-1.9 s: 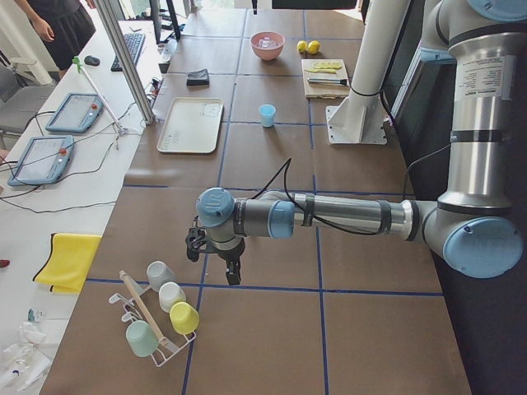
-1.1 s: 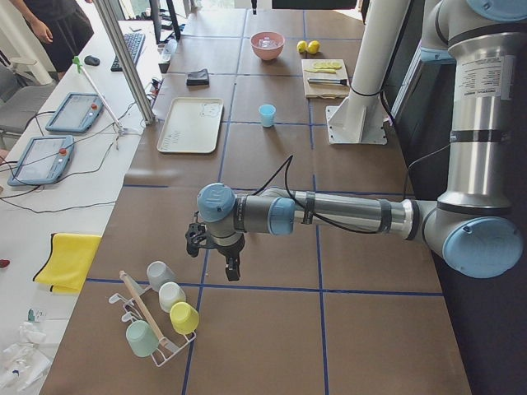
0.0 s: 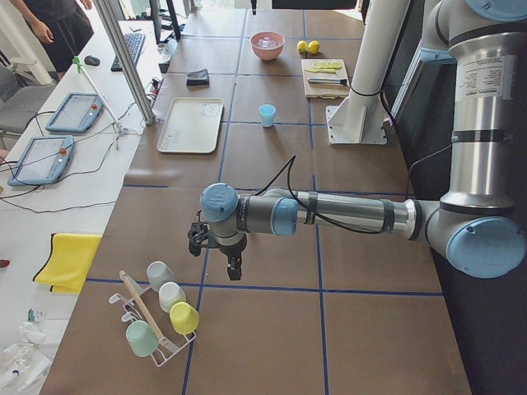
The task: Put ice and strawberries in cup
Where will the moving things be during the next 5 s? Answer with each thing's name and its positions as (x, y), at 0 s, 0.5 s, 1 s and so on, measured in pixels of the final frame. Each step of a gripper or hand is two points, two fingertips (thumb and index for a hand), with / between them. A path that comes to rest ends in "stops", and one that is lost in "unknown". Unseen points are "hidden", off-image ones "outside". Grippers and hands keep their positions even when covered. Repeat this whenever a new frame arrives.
right gripper: (254, 15)/(254, 13) (253, 16)/(253, 15) (255, 20)/(255, 18) (263, 28)/(263, 26) (267, 33)/(267, 31) (268, 36)/(268, 35) (270, 40)/(270, 38) (270, 41)/(270, 40) (270, 42)/(270, 40) (269, 41)/(269, 39) (269, 37)/(269, 36)

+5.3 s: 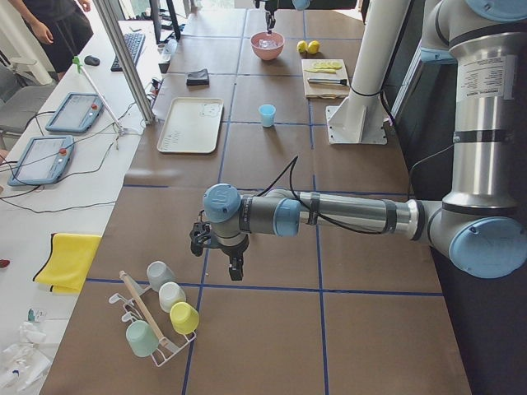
clear ice cube: (269, 33) (270, 51) (271, 68) (271, 83) (272, 94) (273, 105) (271, 106) (270, 107) hidden hidden hidden
right gripper: (269, 34)/(269, 32) (270, 51)/(270, 50) (271, 69)/(271, 68) (271, 84)/(271, 82) (272, 95)/(272, 93) (273, 106)/(273, 104) (271, 107)/(271, 105) (270, 107)/(270, 104) (269, 97)/(269, 94) (267, 87)/(267, 84) (266, 73)/(266, 71)
human hand on the left: (53, 37)/(52, 43) (52, 37)/(52, 43) (52, 37)/(51, 43) (48, 32)/(47, 37) (39, 21)/(38, 27) (31, 10)/(30, 16) outside outside outside outside outside

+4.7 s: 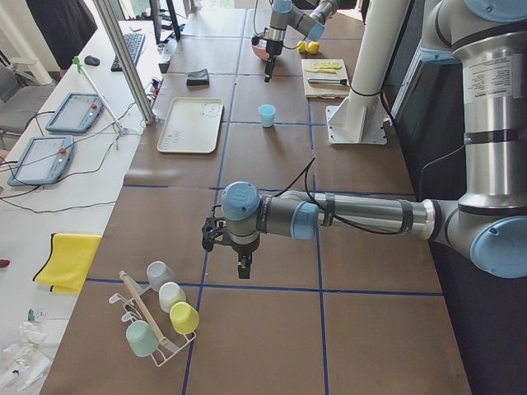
right gripper: (267, 82)/(267, 80) (266, 66)/(266, 64) (265, 49)/(265, 48) (265, 41)/(265, 39) stops
human hand on the left: outside outside outside (54, 1)/(52, 5) (47, 4)/(44, 9) (41, 9)/(38, 14) (35, 14)/(32, 19) (33, 19)/(30, 24) (40, 24)/(37, 29) (48, 29)/(45, 33) (54, 32)/(51, 37)

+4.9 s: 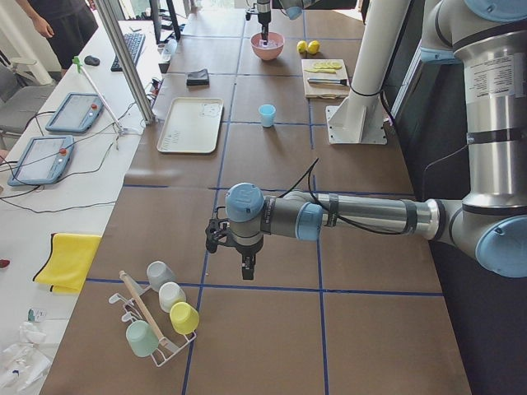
clear ice cube: (264, 44) (263, 43) (261, 41) (262, 59) (264, 83) (265, 100) (266, 103) (266, 106) (267, 108) hidden hidden
right gripper: (264, 44)/(264, 43) (263, 43)/(263, 42) (261, 42)/(261, 41) (262, 60)/(262, 58) (264, 83)/(264, 82) (265, 101)/(265, 99) (266, 103)/(266, 101) (266, 106)/(266, 104) (266, 107)/(266, 104) (265, 101)/(265, 98) (263, 71)/(263, 69)

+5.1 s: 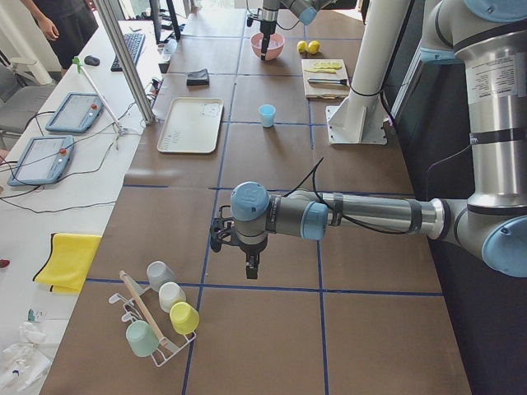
clear ice cube: (263, 43) (263, 43) (263, 43) (263, 43) (263, 43) (263, 43) (263, 43) (263, 43) (263, 41) (263, 37) (264, 56)
right gripper: (263, 60)/(263, 58) (261, 55)/(261, 53) (259, 49)/(259, 48) (258, 44)/(258, 42) (260, 44)/(260, 42) (262, 44)/(262, 43) (262, 44)/(262, 43) (263, 44)/(263, 43) (263, 42)/(263, 41) (263, 38)/(263, 36) (264, 57)/(264, 55)

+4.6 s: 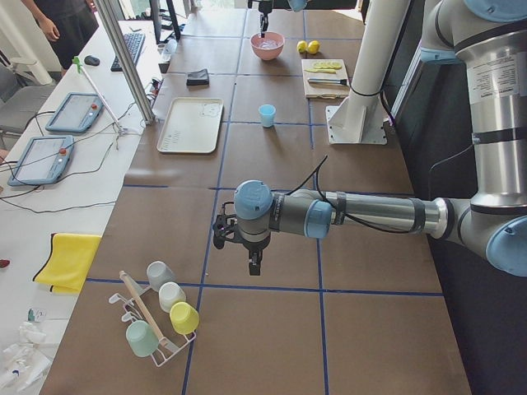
clear ice cube: (263, 36) (265, 61) (267, 84) (267, 94) (267, 103) hidden hidden hidden hidden hidden hidden
left gripper: (254, 275)/(255, 272) (256, 274)/(257, 271) (258, 274)/(259, 271) (258, 274)/(259, 271) (258, 275)/(259, 271) (259, 275)/(259, 272) (259, 275)/(260, 272) (260, 275)/(261, 272) (259, 270)/(260, 267) (256, 259)/(257, 256) (252, 250)/(253, 247)
right gripper: (263, 37)/(263, 35) (265, 62)/(265, 60) (267, 85)/(267, 84) (267, 94)/(267, 93) (267, 104)/(267, 102) (268, 108)/(268, 106) (267, 102)/(267, 99) (265, 87)/(265, 85) (262, 70)/(262, 68) (259, 48)/(259, 47) (259, 41)/(259, 40)

